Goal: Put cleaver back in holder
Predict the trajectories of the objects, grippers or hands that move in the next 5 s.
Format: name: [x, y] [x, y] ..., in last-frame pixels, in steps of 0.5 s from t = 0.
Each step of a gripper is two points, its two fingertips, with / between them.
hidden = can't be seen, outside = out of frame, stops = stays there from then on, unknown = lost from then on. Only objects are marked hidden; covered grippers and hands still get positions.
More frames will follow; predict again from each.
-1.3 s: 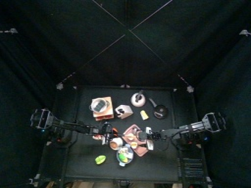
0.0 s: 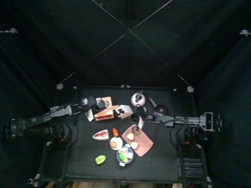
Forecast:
toy cleaver: [109, 109] [111, 109] [112, 108] [113, 108] [113, 108] [113, 108] [113, 108] [113, 108] [113, 108] [115, 108] [116, 108]
robot's left gripper: [102, 108]/[103, 111] [104, 108]/[105, 111] [104, 107]/[105, 110] [104, 108]/[106, 111] [105, 108]/[106, 111] [105, 108]/[106, 111] [105, 108]/[106, 111] [105, 108]/[106, 111] [105, 108]/[106, 112] [106, 108]/[107, 111] [108, 108]/[109, 111]
robot's right gripper: [129, 117]/[130, 116] [129, 111]/[130, 110] [129, 110]/[129, 110] stops

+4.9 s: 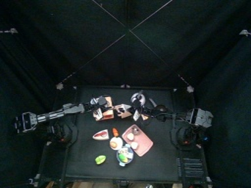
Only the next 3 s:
robot's left gripper: [108, 107]/[109, 111] [107, 107]/[108, 110] [108, 106]/[110, 109] [108, 106]/[109, 109] [110, 104]/[112, 109] [112, 101]/[116, 109] [113, 102]/[116, 110]

